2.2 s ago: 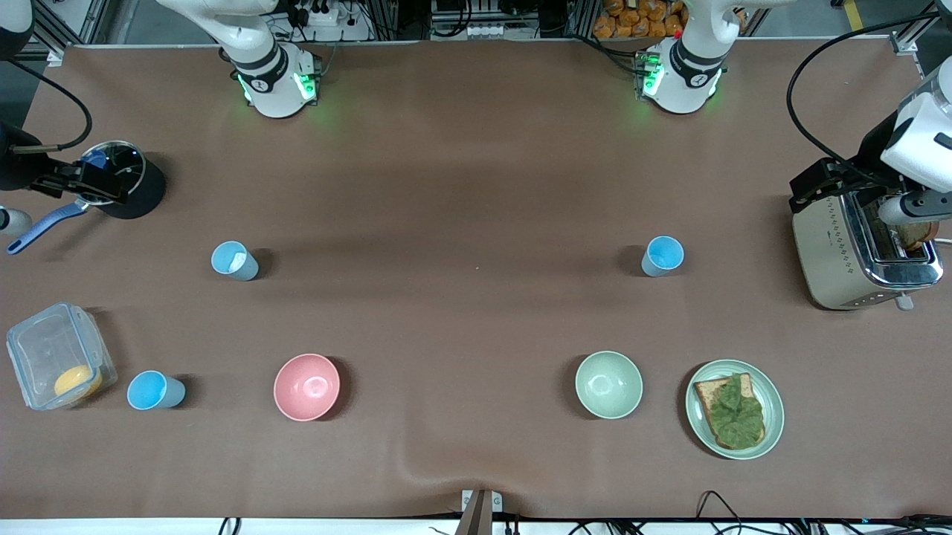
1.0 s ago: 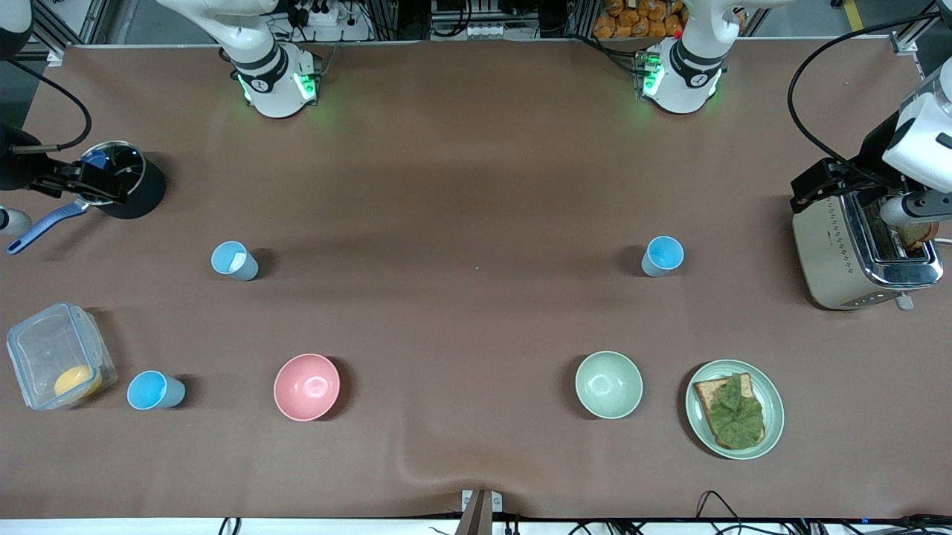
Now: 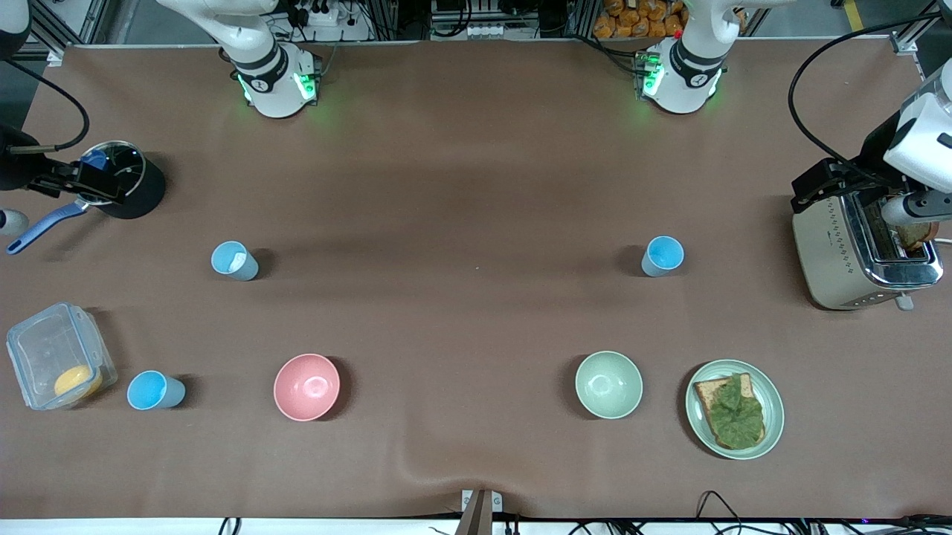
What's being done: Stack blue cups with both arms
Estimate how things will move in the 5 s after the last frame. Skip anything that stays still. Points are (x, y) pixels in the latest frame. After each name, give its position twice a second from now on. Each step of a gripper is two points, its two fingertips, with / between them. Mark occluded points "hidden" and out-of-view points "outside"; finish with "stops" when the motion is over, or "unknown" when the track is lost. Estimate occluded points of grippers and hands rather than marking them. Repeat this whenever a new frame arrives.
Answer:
light blue cup: (234, 260) (234, 260) (234, 260) (234, 260) (234, 260) (237, 259) (273, 260) (333, 261) (439, 250) (494, 253) (513, 246)
robot's right gripper: (62, 192)/(122, 198) (102, 222)/(154, 226) (149, 262)/(191, 262) (173, 252)/(212, 249) (189, 257)/(226, 254) (213, 255)/(232, 254) (228, 258)/(229, 258) (311, 261)/(312, 261) (423, 246)/(424, 246) (480, 250)/(482, 250) (499, 242)/(500, 242)

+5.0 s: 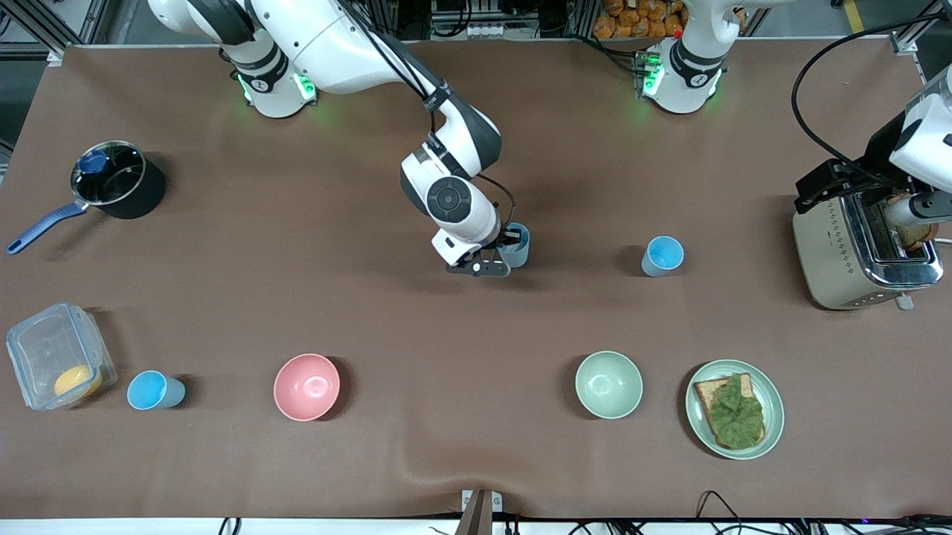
robot's left gripper: (800, 209)/(862, 202) (800, 209)/(861, 202) (788, 208)/(849, 203) (728, 242)/(784, 241) (684, 255)/(734, 257) (651, 269)/(695, 271) (626, 263)/(667, 266) (622, 257)/(662, 260) (628, 259)/(657, 261) (645, 263)/(647, 263) (648, 263)/(649, 263)
robot's right gripper: (499, 242)/(500, 242) (490, 247)/(509, 248) (448, 259)/(488, 262) (346, 260)/(390, 265) (280, 255)/(327, 263) (213, 254)/(260, 263) (131, 245)/(178, 259) (77, 201)/(130, 213) (57, 180)/(111, 192) (44, 182)/(101, 192) (37, 191)/(96, 201)

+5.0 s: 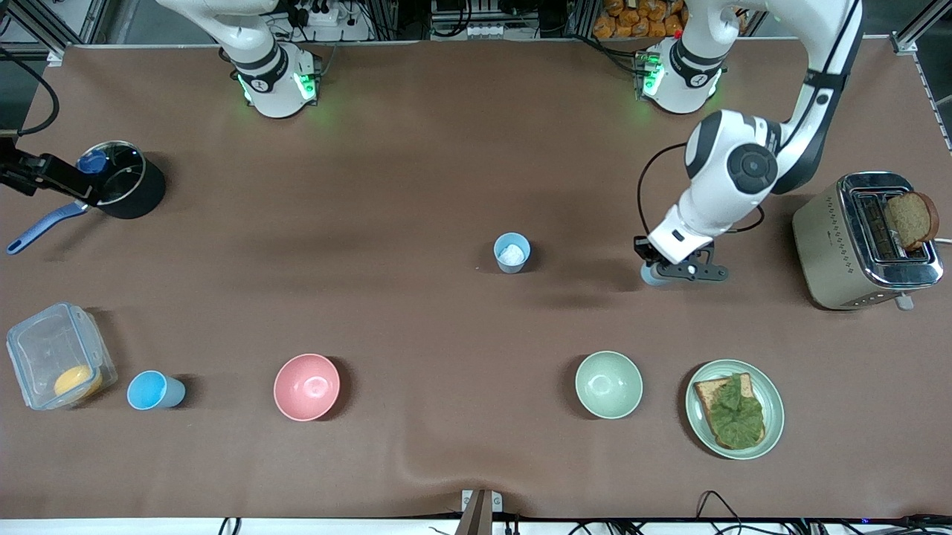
blue cup: (662, 265) (590, 253) (512, 247) stops
robot's left gripper: (648, 263)/(650, 263) (569, 240)/(571, 240) (501, 229)/(503, 230) (501, 235)/(502, 236) (495, 238)/(496, 238) (498, 242)/(500, 242) (490, 242)/(511, 244) (517, 267)/(551, 268) (627, 269)/(675, 262) (733, 239)/(785, 230) (776, 219)/(830, 211)

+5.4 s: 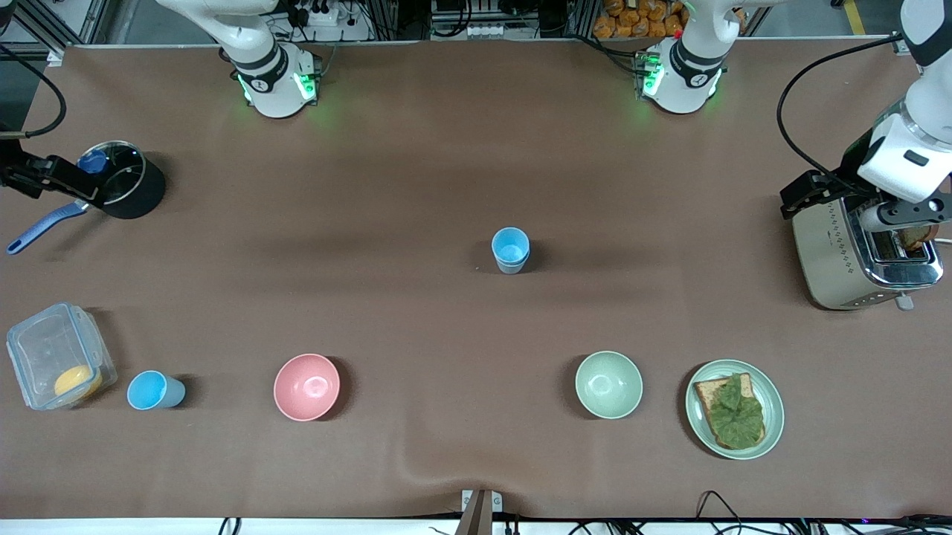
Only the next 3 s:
robot's left gripper: (787, 215)/(844, 207) (774, 202)/(832, 195) (782, 196)/(841, 189) (789, 191)/(850, 184) stops

